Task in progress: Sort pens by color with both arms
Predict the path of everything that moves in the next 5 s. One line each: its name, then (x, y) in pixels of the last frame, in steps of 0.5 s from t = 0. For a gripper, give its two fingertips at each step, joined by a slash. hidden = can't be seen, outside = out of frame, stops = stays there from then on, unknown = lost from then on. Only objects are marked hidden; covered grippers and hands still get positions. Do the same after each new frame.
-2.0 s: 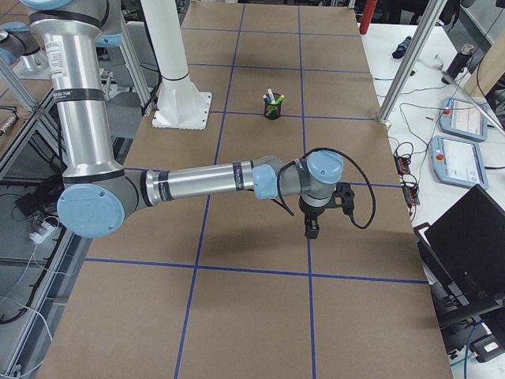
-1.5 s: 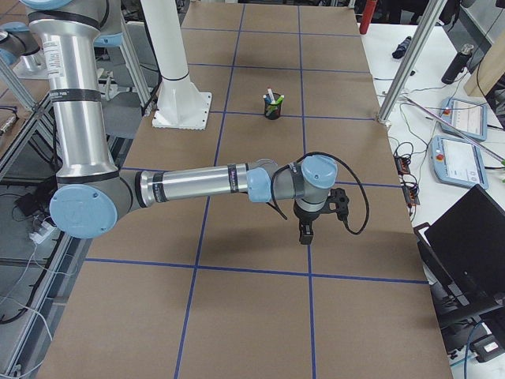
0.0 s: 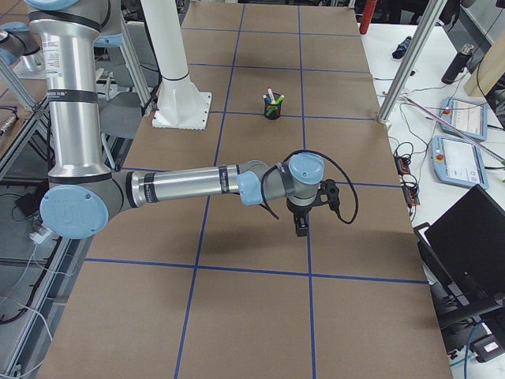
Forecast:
robot's right gripper: (294, 204)/(298, 229) (287, 167)/(289, 190) (285, 121)/(281, 140) (273, 94)/(266, 110) (265, 83)/(257, 99) (266, 81)/(257, 97) (267, 88)/(258, 102) (269, 88)/(260, 101) (269, 91)/(262, 101) (268, 94)/(263, 101) (266, 94)/(264, 97)

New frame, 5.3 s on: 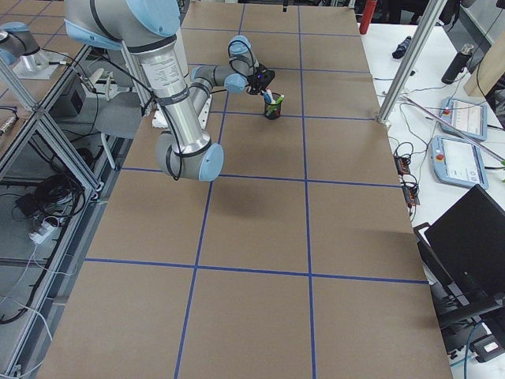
blue pen: (269, 102) (265, 96) (277, 94) (291, 93) (309, 106) (329, 124) (335, 136) (329, 144) (327, 146) stops
robot's left gripper: (285, 4)/(284, 11) (285, 4)/(284, 11) (285, 4)/(284, 11) (285, 4)/(284, 11) (286, 4)/(285, 11) (287, 3)/(286, 10) (288, 3)/(287, 10) (288, 2)/(287, 9) (288, 2)/(288, 9) (294, 12)/(295, 20) (293, 38)/(297, 45)
robot's right gripper: (264, 91)/(262, 94) (262, 87)/(260, 90) (268, 80)/(265, 83) (284, 79)/(282, 82) (309, 97)/(308, 100) (330, 116)/(330, 120) (326, 135)/(326, 138) (320, 141)/(320, 144) (319, 136)/(319, 144) (320, 127)/(320, 143) (326, 134)/(327, 152)

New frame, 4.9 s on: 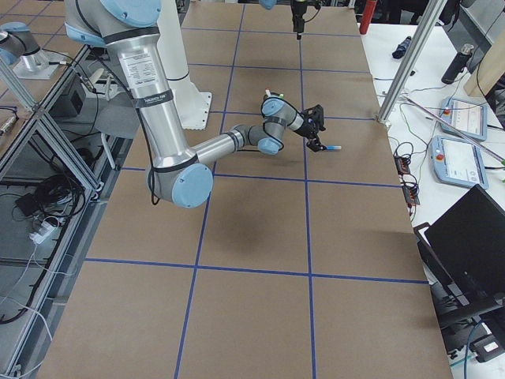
robot's left gripper: (295, 32)/(298, 40) (281, 57)/(285, 64) (275, 70)/(279, 74) (274, 76)/(278, 78) (268, 80)/(271, 82) (265, 85)/(268, 87) (265, 87)/(268, 89) (265, 88)/(268, 90) stops
robot's right gripper: (325, 132)/(325, 149) (330, 147)/(329, 167) (331, 154)/(328, 175) (331, 154)/(327, 176) (331, 154)/(327, 176) (331, 155)/(327, 177) (329, 157)/(326, 179) stops

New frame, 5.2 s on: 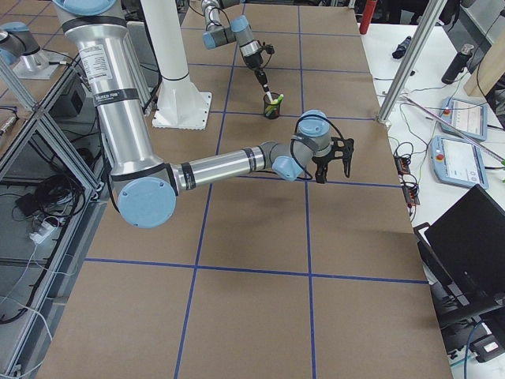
white marker with red cap: (272, 102) (273, 92) (276, 84) (298, 88) (320, 91) (328, 103) (334, 114) hidden hidden hidden (325, 134)
robot's left gripper: (267, 91)/(268, 92) (268, 87)/(269, 87) (270, 68)/(271, 68) (291, 63)/(292, 63) (315, 83)/(317, 84) (329, 103)/(330, 104) (329, 110)/(330, 111) (323, 114)/(325, 116) (318, 110)/(323, 116) (314, 93)/(320, 98) (314, 59)/(318, 63)
robot's right gripper: (328, 158)/(324, 180) (328, 158)/(324, 179) (328, 156)/(325, 178) (329, 156)/(325, 177) (331, 156)/(327, 178) (331, 157)/(327, 179) (332, 159)/(328, 181) (332, 160)/(328, 181) (332, 159)/(328, 180) (325, 138)/(319, 158) (303, 107)/(295, 124)

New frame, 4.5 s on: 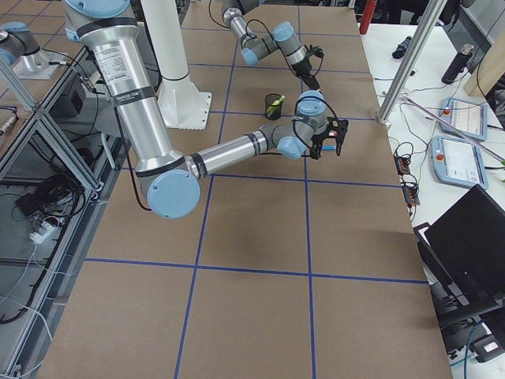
green highlighter: (275, 106) hidden hidden (275, 106) (275, 106) (275, 106) (275, 106) (275, 106) (275, 102) (278, 91) (289, 78)
robot's left gripper: (314, 93)/(320, 98) (314, 59)/(318, 63) (314, 35)/(316, 40) (308, 23)/(309, 27) stops
robot's right gripper: (325, 138)/(320, 158) (303, 107)/(296, 125) (293, 80)/(286, 95) (292, 81)/(285, 91) (286, 90)/(283, 96) (285, 93)/(283, 99) (284, 96)/(282, 100) (283, 98)/(282, 100) (282, 93)/(282, 95) (286, 78)/(286, 80) (295, 64)/(295, 66)

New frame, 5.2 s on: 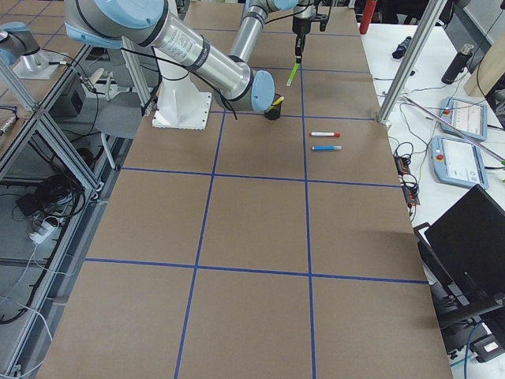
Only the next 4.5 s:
green highlighter: (293, 74) (318, 75) (341, 77) (340, 93) (338, 106) (337, 110) (335, 111) (332, 111) (329, 115) (325, 118)
robot's left gripper: (306, 20)/(307, 24) (306, 20)/(307, 24) (298, 14)/(299, 18) (291, 9)/(292, 13) (291, 9)/(292, 13) (291, 9)/(292, 13) (291, 9)/(292, 13) (292, 9)/(292, 13) (292, 9)/(293, 13) (295, 12)/(298, 16)
robot's right gripper: (299, 62)/(299, 64) (322, 64)/(321, 66) (339, 67)/(339, 70) (334, 84)/(334, 86) (332, 97)/(332, 100) (331, 101)/(331, 103) (328, 102)/(328, 105) (325, 100)/(325, 105) (323, 91)/(324, 101) (321, 94)/(323, 106)

